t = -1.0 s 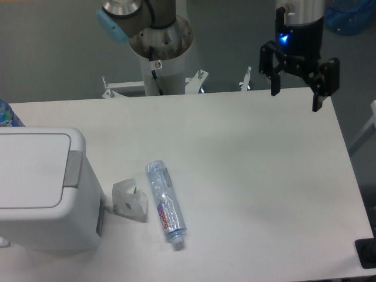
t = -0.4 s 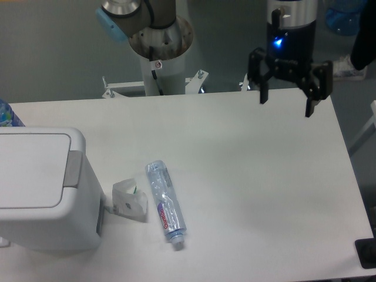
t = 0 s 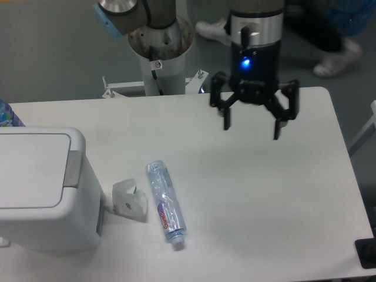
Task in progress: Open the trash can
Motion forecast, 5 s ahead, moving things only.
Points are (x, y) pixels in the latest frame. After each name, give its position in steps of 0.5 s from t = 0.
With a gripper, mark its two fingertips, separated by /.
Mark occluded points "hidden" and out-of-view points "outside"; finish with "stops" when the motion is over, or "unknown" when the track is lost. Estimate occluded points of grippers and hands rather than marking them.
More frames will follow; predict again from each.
gripper: (276, 137)/(230, 129) (195, 157)/(148, 148) (137, 177)/(89, 167) (124, 184)/(78, 174) (117, 185)/(71, 175) (117, 185)/(71, 175) (117, 186)/(71, 176) (117, 188)/(71, 177) (119, 187)/(72, 176) (172, 180)/(121, 173) (230, 168)/(182, 164)

